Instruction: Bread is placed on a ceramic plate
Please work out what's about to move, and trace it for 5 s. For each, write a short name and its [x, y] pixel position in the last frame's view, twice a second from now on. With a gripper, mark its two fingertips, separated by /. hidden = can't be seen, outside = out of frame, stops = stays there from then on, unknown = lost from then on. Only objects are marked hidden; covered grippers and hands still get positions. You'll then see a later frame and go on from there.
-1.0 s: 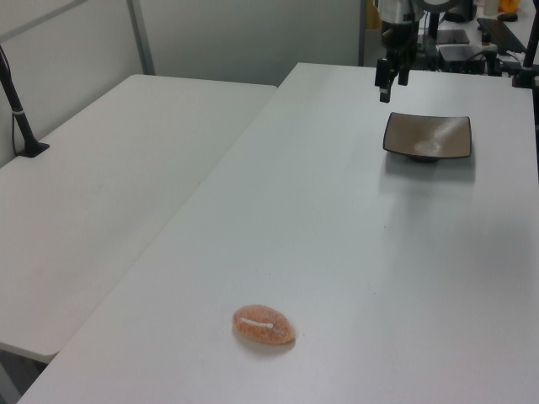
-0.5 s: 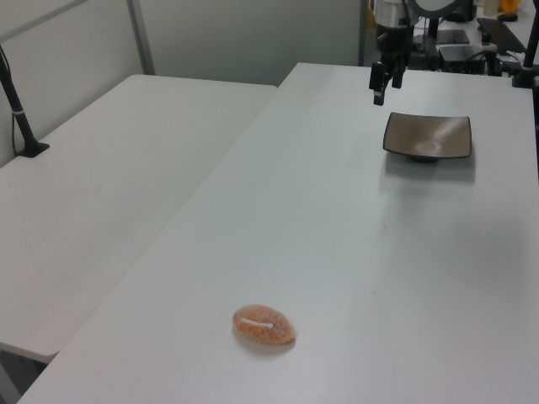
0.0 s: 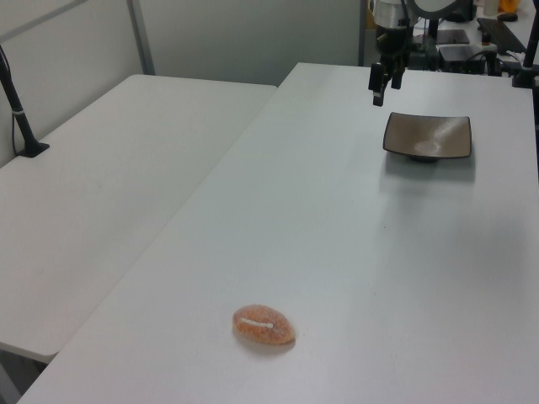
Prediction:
oval bread roll: [264, 325] [264, 325] [264, 325] [264, 325] [264, 325] [264, 325] [260, 326] [263, 301] [288, 232] [325, 174] [362, 138]
gripper: [395, 89]/[378, 105] [368, 108]/[348, 122] [337, 163]/[311, 178] [306, 235]/[281, 255] [285, 277]/[261, 303] [270, 302]/[247, 331] [263, 322]/[254, 335] [259, 303]/[253, 311] [287, 234]/[282, 242] [323, 170]/[320, 177] [365, 129]/[362, 135]

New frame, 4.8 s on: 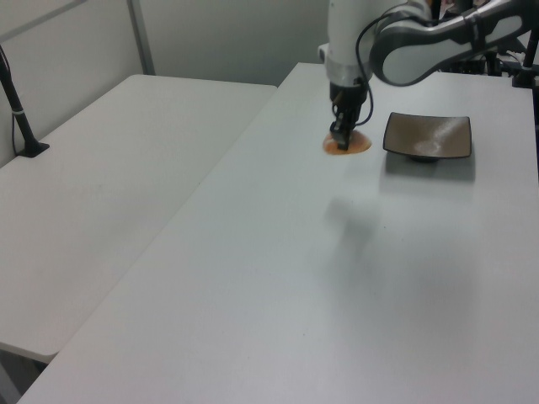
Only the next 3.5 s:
oval bread roll: [347, 143] [384, 131] [415, 126] [424, 141] [430, 133] [424, 139] stops
gripper: [348, 142]/[344, 147] [391, 121]/[389, 126] [416, 120]/[413, 128] [419, 112]/[412, 133] [413, 107]/[405, 127] [411, 72]/[398, 85] [398, 71]/[384, 83] [396, 81]/[385, 98]

